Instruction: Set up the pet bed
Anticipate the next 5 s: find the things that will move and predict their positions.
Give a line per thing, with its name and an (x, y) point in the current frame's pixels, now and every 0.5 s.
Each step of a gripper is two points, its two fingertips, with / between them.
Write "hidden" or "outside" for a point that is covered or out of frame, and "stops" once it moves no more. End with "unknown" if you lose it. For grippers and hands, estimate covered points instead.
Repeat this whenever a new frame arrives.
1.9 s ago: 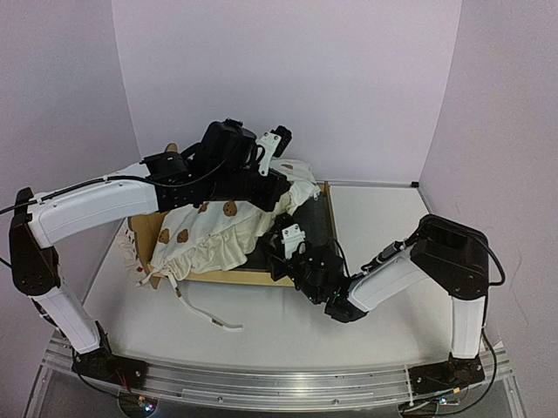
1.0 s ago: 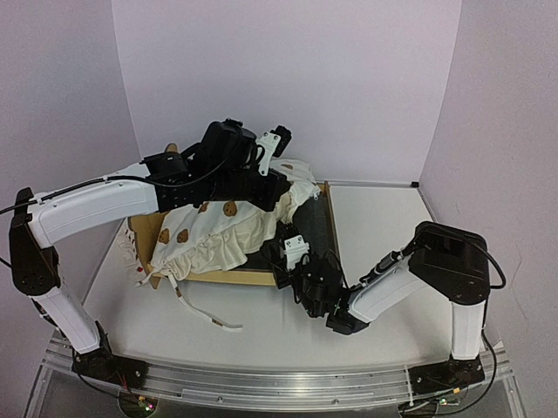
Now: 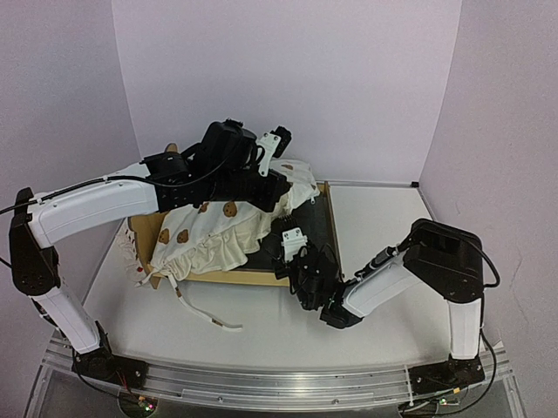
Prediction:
robot's left gripper: (288, 188)/(288, 188) (287, 190)/(287, 190) (288, 190)/(288, 190) (288, 190)/(288, 190) (289, 196)/(289, 196) (290, 199)/(290, 199) (290, 199)/(290, 199) (292, 206)/(292, 206) (298, 202)/(298, 202) (304, 202)/(304, 202) (305, 199)/(305, 199)
robot's right gripper: (281, 235)/(281, 235) (287, 244)/(287, 244) (289, 249)/(289, 249) (291, 257)/(291, 257) (288, 258)/(288, 258) (287, 264)/(287, 264) (270, 269)/(284, 272) (310, 298)/(330, 285) (326, 312)/(338, 301) (311, 305)/(323, 293) (306, 293)/(320, 283)

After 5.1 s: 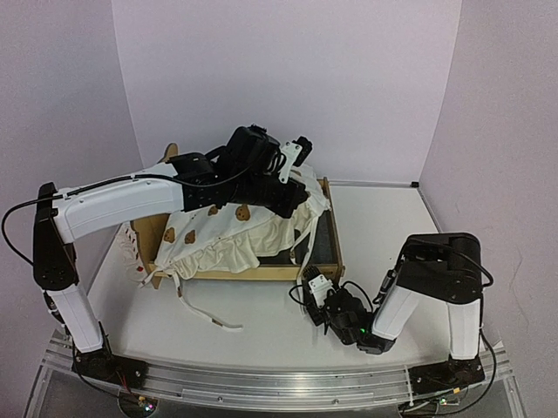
cream bear-print cushion: (240, 215) (241, 217) (242, 218) (242, 219) (242, 219) (242, 219) (242, 219) (242, 219) (244, 222) (248, 227) (250, 228)
robot's left gripper: (306, 198)/(306, 198) (309, 202)/(309, 202) (308, 202)/(308, 202) (307, 206)/(307, 206) (306, 203)/(306, 203) (306, 203)/(306, 203) (306, 203)/(306, 203) (305, 203)/(305, 203) (309, 206)/(309, 206) (308, 220)/(325, 229) (291, 225)/(310, 235)
robot's right gripper: (305, 289)/(319, 280) (305, 278)/(315, 274) (313, 274)/(313, 274) (316, 288)/(316, 288) (317, 291)/(323, 286) (315, 280)/(327, 274) (311, 278)/(320, 273) (312, 275)/(312, 275) (331, 284)/(331, 284) (347, 297)/(347, 297) (357, 321)/(357, 321)

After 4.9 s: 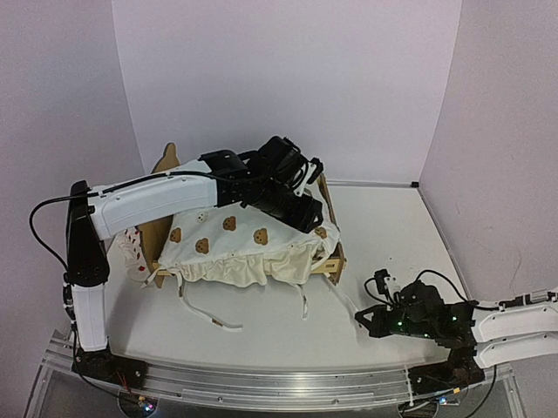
cream bear-print cushion: (249, 227) (251, 228) (251, 226) (249, 219) (246, 212) stops
wooden pet bed frame: (240, 223) (240, 224) (238, 222) (235, 215) (232, 207) stops
robot's left gripper: (299, 214)/(321, 223) (255, 267)/(267, 275) (244, 274)/(255, 280) (228, 255)/(238, 259) (227, 257)/(242, 263) (240, 284)/(257, 292) (247, 293)/(265, 301) (245, 293)/(262, 301) (256, 286)/(273, 295) (271, 283)/(286, 292) (278, 274)/(287, 279)
robot's right gripper: (357, 316)/(357, 316) (352, 332)/(352, 332) (345, 349)/(345, 349) (296, 350)/(296, 350) (284, 352)/(296, 346) (312, 309)/(327, 303) (308, 318)/(320, 312) (301, 315)/(307, 313) (312, 322)/(312, 322) (318, 325)/(318, 325) (318, 324)/(318, 324)

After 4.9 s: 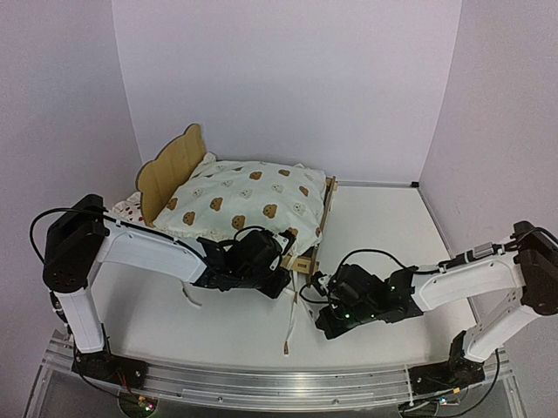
robot's left gripper: (276, 274)/(288, 280) (284, 278)/(284, 278) (286, 277)/(286, 277) (284, 278)/(284, 278) (286, 280)/(286, 280) (288, 282)/(288, 282) (249, 254)/(255, 254) (255, 269)/(263, 268) (257, 271)/(268, 269) (260, 275)/(269, 272) (259, 278)/(267, 276)
robot's right gripper: (318, 325)/(318, 325) (318, 319)/(318, 319) (303, 288)/(303, 288) (294, 283)/(294, 283) (286, 274)/(286, 274) (276, 270)/(276, 270) (269, 275)/(269, 275) (265, 277)/(265, 277) (264, 277)/(264, 277) (265, 281)/(265, 281) (265, 274)/(265, 274)

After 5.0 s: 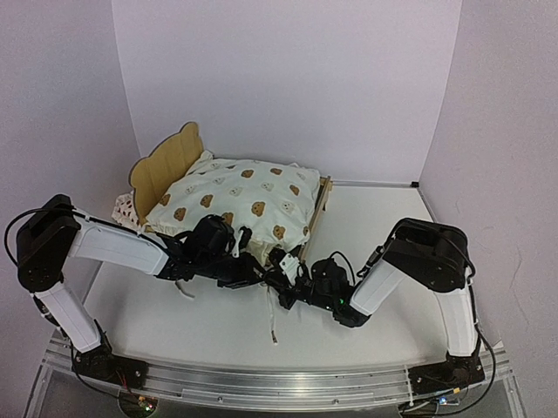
robot's left gripper: (260, 278)/(268, 276) (249, 270)/(257, 268) (242, 275)/(251, 273) (241, 279)/(250, 278) (245, 283)/(253, 281) (253, 281)/(253, 281) (256, 275)/(256, 275) (259, 275)/(259, 275) (259, 276)/(259, 276) (268, 265)/(268, 265) (287, 236)/(287, 236)
robot's right gripper: (265, 275)/(265, 275) (268, 268)/(268, 268) (255, 275)/(255, 275) (248, 285)/(248, 285) (250, 288)/(250, 288) (250, 289)/(250, 289) (254, 291)/(262, 280) (265, 300)/(278, 286) (266, 308)/(277, 298) (282, 308)/(282, 308) (314, 308)/(314, 308)

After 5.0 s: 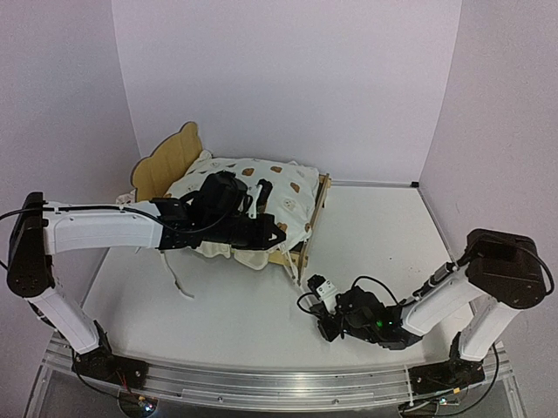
cream bear-print cushion: (237, 206) (237, 206) (237, 206) (237, 206) (237, 206) (242, 209) (269, 227) (273, 228) (277, 230) (278, 234) (279, 237)
wooden pet bed frame: (226, 204) (226, 204) (226, 204) (226, 204) (226, 204) (229, 206) (257, 222) (262, 223) (267, 224) (271, 227) (274, 228)
robot's left gripper: (284, 238)/(284, 238) (283, 213)/(283, 213) (248, 192)/(248, 192) (236, 186)/(248, 185) (198, 192)/(213, 191) (179, 249)/(192, 249) (197, 248)/(208, 248) (192, 251)/(203, 251) (192, 260)/(202, 260) (196, 261)/(206, 261) (201, 242)/(210, 242)
robot's right gripper: (311, 309)/(311, 309) (313, 304)/(313, 304) (317, 302)/(317, 302) (309, 292)/(328, 278) (319, 195)/(341, 196) (313, 212)/(321, 212) (344, 233)/(348, 234) (347, 239)/(369, 242) (360, 196)/(367, 197) (350, 206)/(354, 207) (362, 240)/(367, 242)

